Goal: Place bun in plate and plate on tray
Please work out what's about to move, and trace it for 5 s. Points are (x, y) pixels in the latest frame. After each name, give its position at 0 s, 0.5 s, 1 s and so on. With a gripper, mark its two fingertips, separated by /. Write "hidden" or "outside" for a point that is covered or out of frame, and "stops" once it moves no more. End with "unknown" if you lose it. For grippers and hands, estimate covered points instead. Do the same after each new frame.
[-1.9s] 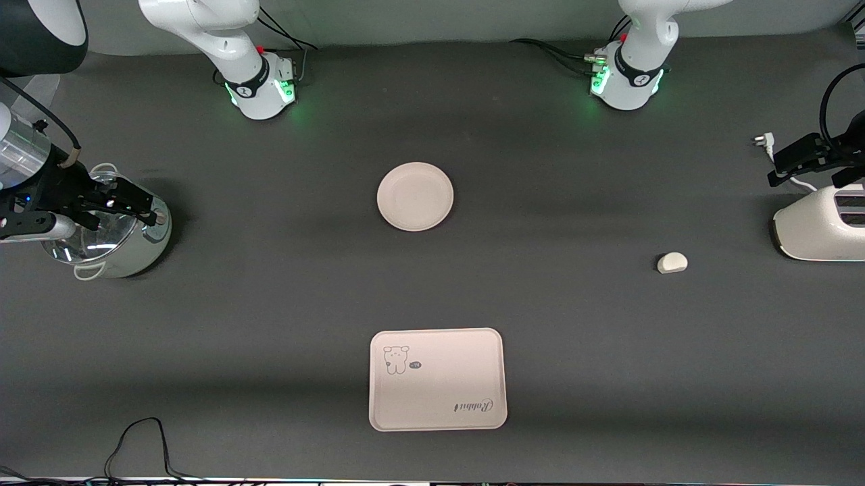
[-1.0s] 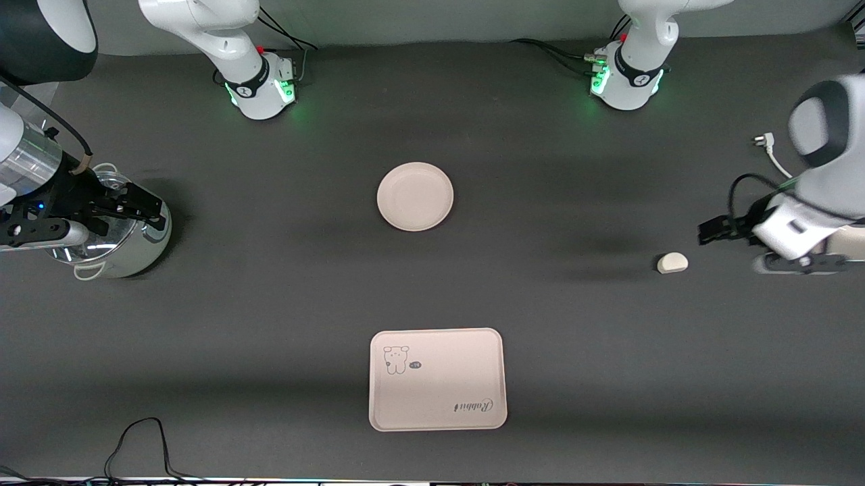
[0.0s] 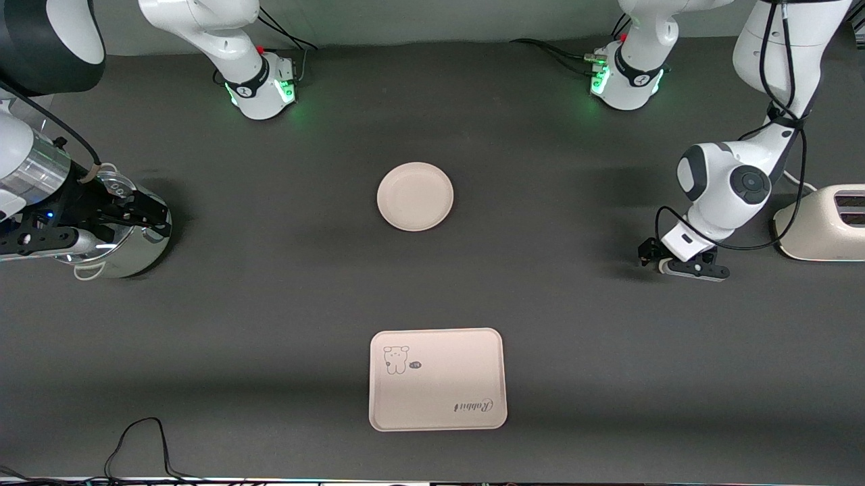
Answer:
small white bun: (672, 262) (673, 261) (669, 255) (614, 229) hidden hidden hidden hidden hidden (420, 182) (420, 182)
robot's left gripper: (644, 263)/(680, 268) (661, 266)/(677, 268) (669, 258)/(675, 258) (622, 230)/(627, 230) (506, 200)/(511, 200) (444, 192)/(448, 192) (431, 190)/(435, 189) (425, 189)/(429, 188) (413, 190)/(441, 185) (419, 203)/(455, 197) (463, 228)/(505, 226)
robot's right gripper: (114, 237)/(166, 232) (120, 243)/(171, 238) (197, 269)/(242, 265) (257, 281)/(295, 281) (271, 278)/(304, 281) (278, 263)/(307, 264) (289, 252)/(318, 253) (295, 242)/(324, 242) (304, 236)/(333, 235) (337, 221)/(366, 219) (355, 210)/(383, 207)

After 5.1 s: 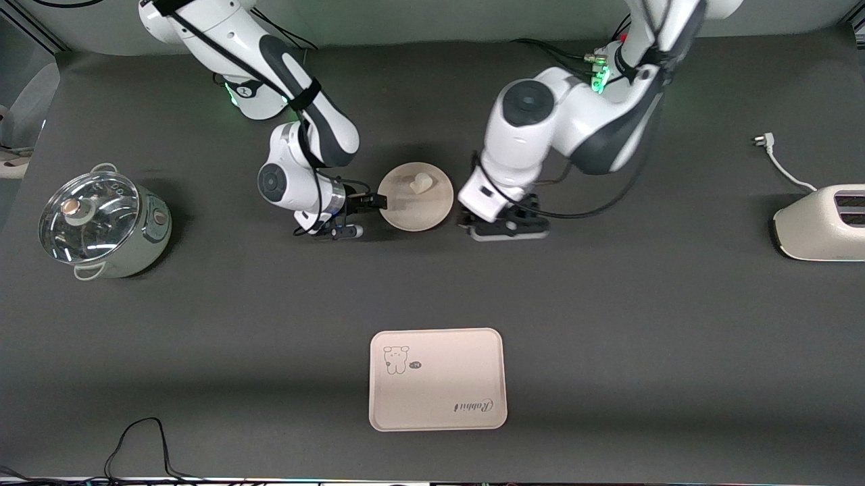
small white bun: (420, 182) (423, 180) (427, 178) (429, 190) (426, 217) (430, 264) (443, 323) (447, 346) (453, 359) stops
round cream plate: (415, 196) (415, 196) (416, 196) (416, 208) (409, 236) (412, 285) (423, 343) (425, 363) (428, 373) stops
robot's left gripper: (470, 231)/(513, 228) (566, 256)/(615, 258) (658, 243)/(713, 243) (706, 222)/(764, 226) (745, 209)/(802, 215) (752, 201)/(812, 207) (757, 201)/(817, 207) (767, 206)/(829, 210) (763, 212)/(824, 217) stops
robot's right gripper: (357, 209)/(384, 206) (370, 200)/(395, 196) (381, 199)/(390, 198) (381, 207)/(383, 206) (372, 229)/(374, 229) (372, 284)/(374, 284) (382, 337)/(384, 337) (389, 350)/(391, 350) (395, 353)/(396, 354) (390, 349)/(404, 355) (340, 352)/(374, 360)

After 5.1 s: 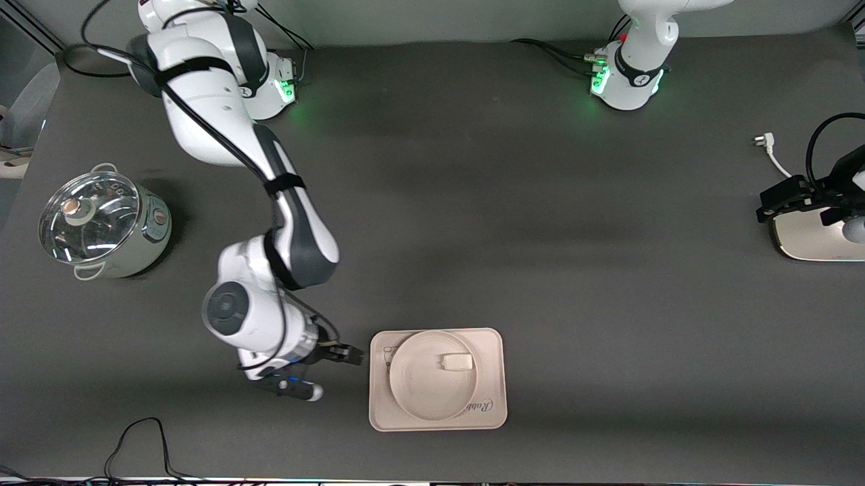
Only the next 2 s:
robot's right gripper: (317, 353)/(354, 360) (220, 331)/(264, 333) (153, 285)/(201, 289) (99, 240)/(150, 239) (89, 205)/(140, 199)

